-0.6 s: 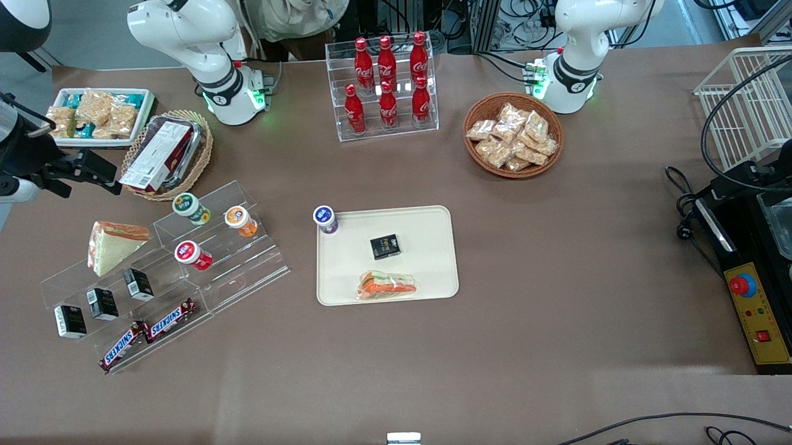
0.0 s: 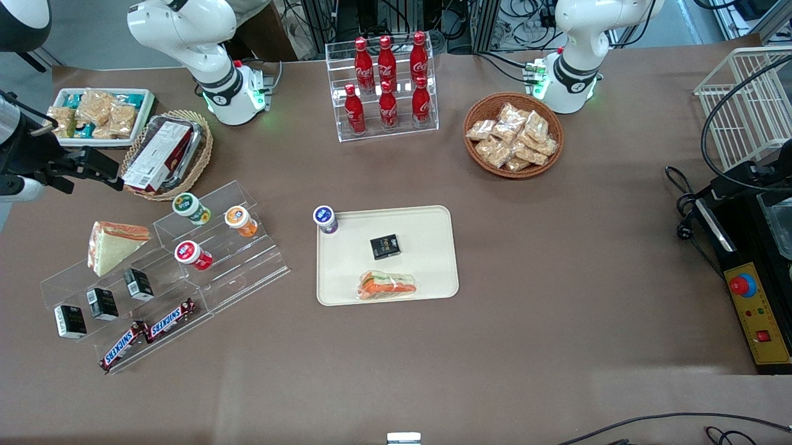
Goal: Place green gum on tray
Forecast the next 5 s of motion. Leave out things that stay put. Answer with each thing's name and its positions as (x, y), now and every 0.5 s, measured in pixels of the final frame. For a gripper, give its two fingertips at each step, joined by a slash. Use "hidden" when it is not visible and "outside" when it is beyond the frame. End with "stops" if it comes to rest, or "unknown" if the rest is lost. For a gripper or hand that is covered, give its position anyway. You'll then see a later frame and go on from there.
green-lidded gum bottle: (192, 209) (192, 209) (192, 209) (192, 209) (192, 209) (192, 209) (192, 209) (176, 191) (189, 179) (264, 190) (319, 210)
gripper: (76, 188)/(122, 185) (85, 175)/(130, 170) (123, 177)/(163, 171) (153, 197)/(189, 192) (169, 202)/(203, 198) (177, 205)/(206, 201) (182, 206)/(203, 204) (164, 195)/(187, 191) (162, 164)/(188, 161) (253, 167)/(278, 169) (317, 201)/(340, 206)

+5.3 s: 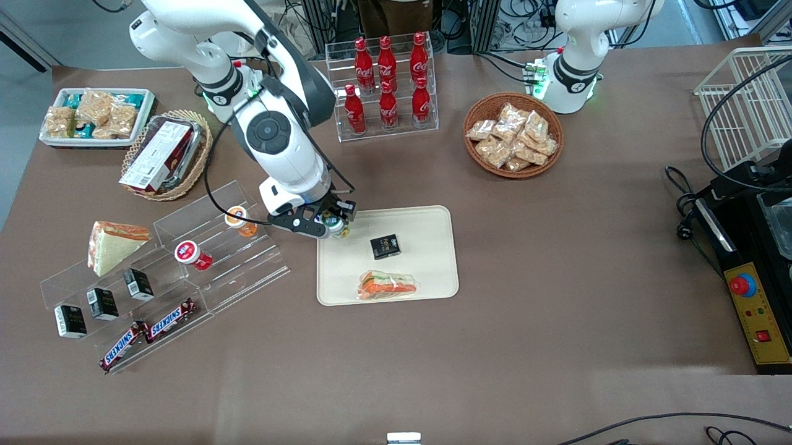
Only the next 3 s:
green-lidded gum bottle: (337, 226) (344, 241) stops
gripper: (327, 216)/(348, 222) (334, 231)/(353, 236) (332, 234)/(354, 241) (327, 234)/(356, 243) (330, 233)/(361, 242) (301, 213)/(341, 219) (164, 196)/(208, 197)

